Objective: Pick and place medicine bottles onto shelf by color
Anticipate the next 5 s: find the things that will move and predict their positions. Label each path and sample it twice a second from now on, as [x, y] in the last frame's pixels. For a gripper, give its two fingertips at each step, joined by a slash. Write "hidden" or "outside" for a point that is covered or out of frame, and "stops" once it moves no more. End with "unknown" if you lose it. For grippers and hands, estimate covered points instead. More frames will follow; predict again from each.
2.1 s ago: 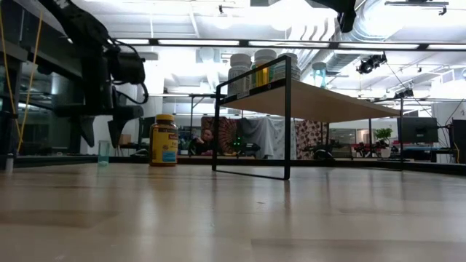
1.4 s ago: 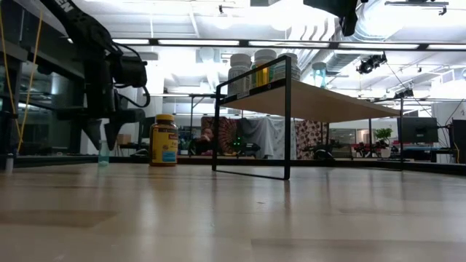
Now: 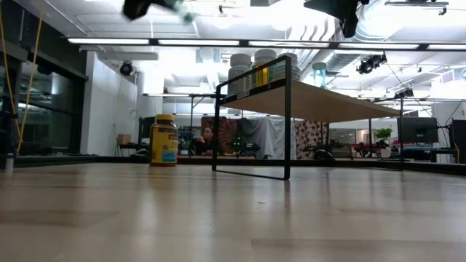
small teal pill bottle: [184, 13] [231, 13] [253, 29] [275, 43] [273, 55] [271, 57] [269, 60] [273, 67] [277, 67] stops
robot's left gripper: [181, 0]/outside outside [254, 15]/[258, 8] [275, 25]/[279, 17] [274, 37]/[278, 31] [270, 42]/[274, 37] [269, 43]/[273, 37] [268, 48]/[273, 41] [268, 47]/[274, 39] outside outside

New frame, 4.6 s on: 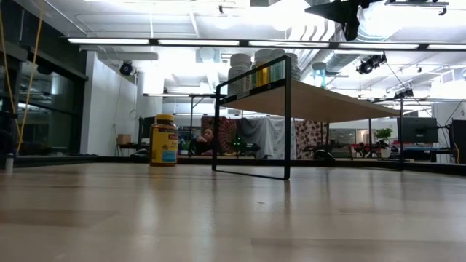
large yellow supplement bottle: [164, 140] [164, 140] [164, 140] [164, 140] [164, 140] [164, 140] [164, 140] [171, 121] [180, 97] [198, 63] [233, 25]
robot's left gripper: outside outside outside outside [154, 46]/[172, 35] [158, 100]/[178, 95] [158, 108]/[178, 104] [160, 108]/[177, 106] [168, 101]/[179, 99] [182, 18]/[192, 10] outside
robot's right gripper: outside/[305, 10] outside/[305, 9] outside/[305, 9] outside/[305, 8] outside/[305, 7] outside/[305, 7] outside/[305, 7] outside/[305, 7] outside/[305, 7] outside outside

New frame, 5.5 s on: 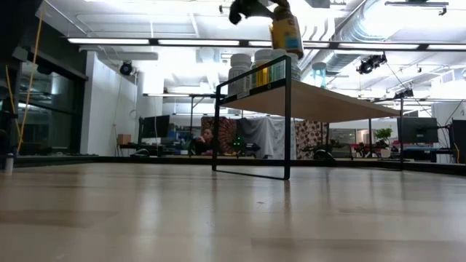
large yellow supplement bottle: [286, 34] [295, 53] [303, 70] stops
robot's left gripper: [277, 1]/outside [293, 28]/[305, 20] [298, 30]/[310, 23] [291, 13]/[303, 4] outside outside outside outside outside outside outside

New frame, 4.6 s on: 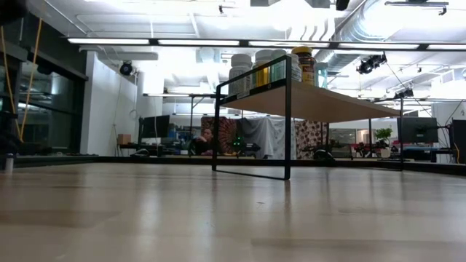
white bottle with blue label: hidden hidden hidden hidden hidden hidden [25, 31] hidden hidden hidden [257, 0]

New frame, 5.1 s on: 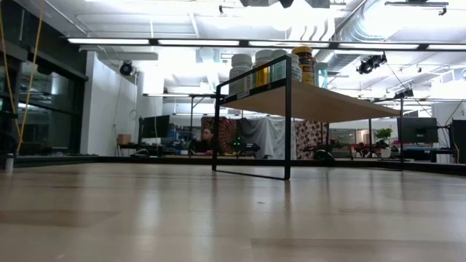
white bottle with blue label: [257, 0] [259, 0] hidden [279, 1] [349, 13] [346, 41] [343, 67] [339, 74] [335, 80] [332, 84] [331, 85]
robot's right gripper: outside outside outside outside [338, 6]/[333, 22] [330, 27]/[335, 35] [331, 63]/[338, 69] [332, 78]/[338, 85] [325, 85]/[332, 91] [319, 91]/[326, 96] [317, 94]/[326, 101]

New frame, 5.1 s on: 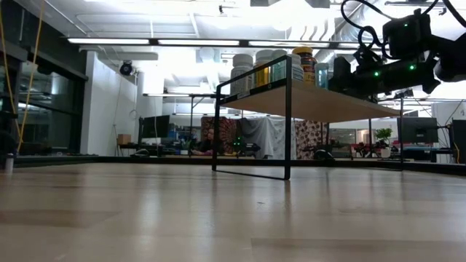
robot's right gripper: [317, 95]/[327, 101] [316, 103]/[327, 107] [326, 93]/[337, 99] [345, 55]/[350, 72] outside outside outside outside outside outside outside/[312, 1]

